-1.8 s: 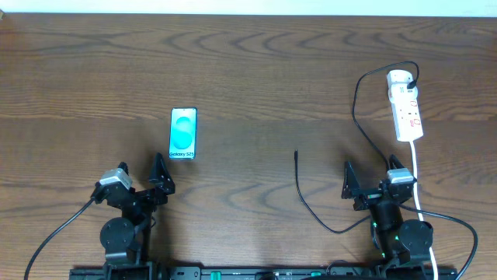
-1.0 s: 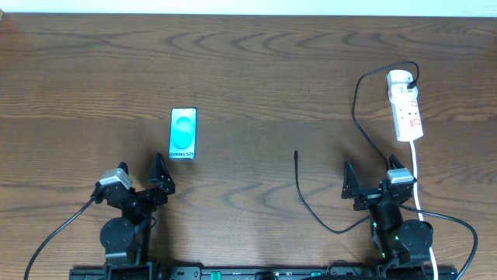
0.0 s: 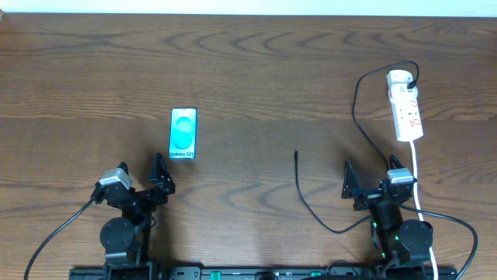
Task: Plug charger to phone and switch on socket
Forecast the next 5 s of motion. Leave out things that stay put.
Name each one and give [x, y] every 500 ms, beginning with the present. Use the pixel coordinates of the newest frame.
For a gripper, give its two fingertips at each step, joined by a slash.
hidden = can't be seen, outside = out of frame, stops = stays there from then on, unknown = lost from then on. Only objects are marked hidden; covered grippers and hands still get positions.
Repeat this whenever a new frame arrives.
robot's left gripper: [125, 164]/[159, 156] [125, 164]/[159, 156] [123, 157]/[161, 151] [113, 93]/[155, 84] [126, 106]/[166, 95] [148, 112]/[184, 106] [143, 109]/[181, 103] [156, 117]/[192, 114] [159, 125]/[193, 122] [160, 129]/[194, 126] [166, 127]/[200, 126]

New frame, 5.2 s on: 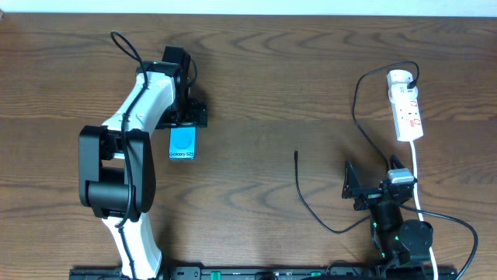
blue-screen Galaxy phone: [183, 133] [183, 133] [183, 133] [183, 133] [184, 133] [185, 133] [185, 133] [186, 132] [194, 127] [213, 116] [222, 93]
robot's left gripper: [165, 126]/[200, 126] [166, 130]/[200, 129] [167, 129]/[200, 128] [166, 133]/[200, 132] [168, 133]/[200, 133] [173, 133]/[196, 133] [173, 133]/[196, 133] [173, 133]/[196, 133] [180, 129]/[203, 127] [209, 124]/[223, 102] [220, 107]/[219, 76]

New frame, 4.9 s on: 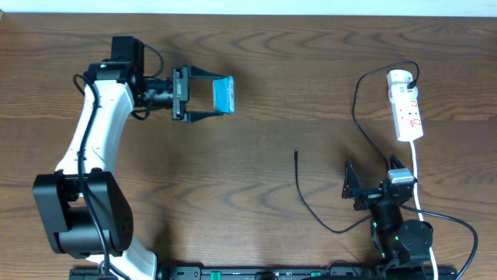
blue-screen Galaxy phone: [224, 95] [217, 88] [203, 111] [189, 135] [178, 143] [178, 143] [178, 142] [178, 142] [184, 137] [189, 133] [191, 132]
robot's left gripper: [223, 110]/[223, 80] [218, 105]/[216, 74] [211, 110]/[212, 81] [178, 148]/[186, 124] [164, 154]/[175, 131] [164, 154]/[175, 131] [164, 152]/[175, 130] [164, 151]/[175, 128] [175, 147]/[184, 123] [181, 145]/[187, 121] [186, 145]/[191, 120]
robot's right gripper: [348, 161]/[389, 156] [348, 161]/[389, 156] [348, 161]/[389, 156] [348, 161]/[389, 156] [350, 160]/[392, 157] [337, 167]/[376, 156] [327, 146]/[363, 132] [281, 90]/[282, 82] [236, 92]/[246, 103] [210, 108]/[226, 118] [200, 121]/[217, 129]

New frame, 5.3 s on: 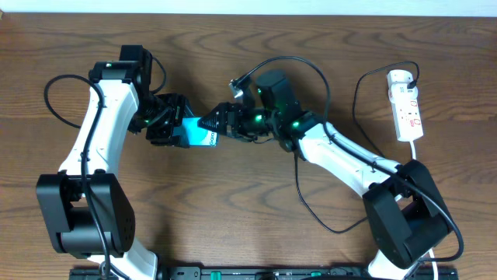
blue-screen Galaxy phone: [193, 131] [196, 131] [200, 132] [201, 133] [203, 133] [204, 133] [204, 134] [206, 143] [219, 135] [234, 103] [236, 70]
robot's left gripper: [188, 144]/[192, 119] [192, 144]/[196, 119] [196, 145]/[201, 120] [198, 146]/[204, 121] [201, 146]/[206, 121] [202, 146]/[207, 121] [201, 146]/[207, 121] [203, 132]/[203, 131] [200, 126]/[206, 111] [212, 105]/[229, 79] [219, 89]/[233, 60]
robot's right gripper: [198, 125]/[214, 130] [194, 130]/[207, 134] [199, 131]/[208, 134] [200, 131]/[208, 134] [201, 131]/[208, 133] [203, 131]/[207, 132] [205, 131]/[206, 132] [206, 133]/[206, 133] [221, 128]/[221, 128] [247, 96]/[247, 96] [245, 62]/[245, 62]

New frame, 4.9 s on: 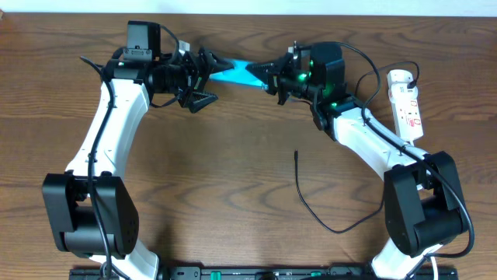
blue-screen Galaxy phone: [239, 72] [229, 58] [225, 45] [224, 43] [224, 43] [216, 41] [185, 39] [175, 57] [187, 84] [201, 98] [203, 100]
robot's left gripper: [218, 93]/[233, 65] [222, 65]/[230, 35] [223, 40]/[225, 27] [223, 31]/[224, 29] [223, 31]/[223, 29] [216, 30]/[217, 28] [167, 25]/[167, 23] [168, 50]/[168, 48] [195, 79]/[195, 78] [200, 89]/[200, 88] [200, 88]/[200, 87]
robot's right gripper: [247, 67]/[247, 68] [231, 54]/[231, 55] [232, 41]/[232, 42] [231, 41]/[231, 42] [226, 35]/[223, 54] [227, 27]/[225, 54] [265, 39]/[269, 58] [285, 98]/[311, 118] [288, 139]/[324, 149] [281, 153]/[311, 161] [288, 156]/[311, 163]

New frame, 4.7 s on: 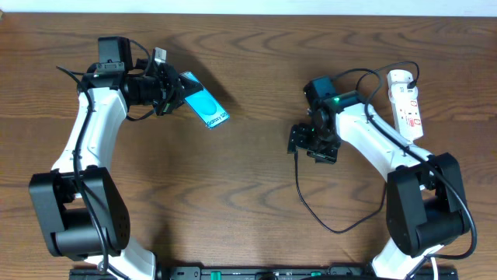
blue-screen Galaxy phone: [203, 100] [203, 100] [203, 100] [203, 100] [203, 100] [203, 100] [203, 100] [203, 99] [199, 85] [195, 68] [191, 54]
black charger cable: [357, 151] [357, 151] [357, 151] [357, 151] [357, 151] [356, 151] [356, 150] [349, 138] [336, 126] [325, 120] [317, 114]
robot's left gripper: [200, 89]/[200, 88] [200, 88]/[200, 87] [200, 88]/[200, 87] [200, 88]/[200, 87] [200, 88]/[200, 87] [200, 88]/[200, 87] [200, 88]/[200, 87] [200, 88]/[200, 87] [201, 74]/[201, 73] [191, 45]/[191, 45] [190, 33]/[190, 33]
robot's right gripper: [289, 151]/[314, 159] [285, 157]/[307, 163] [286, 157]/[303, 163] [286, 160]/[299, 164] [287, 160]/[299, 164] [293, 160]/[294, 161] [292, 161]/[292, 161] [295, 128]/[295, 128] [262, 104]/[262, 104] [247, 111]/[247, 111] [229, 96]/[229, 96]

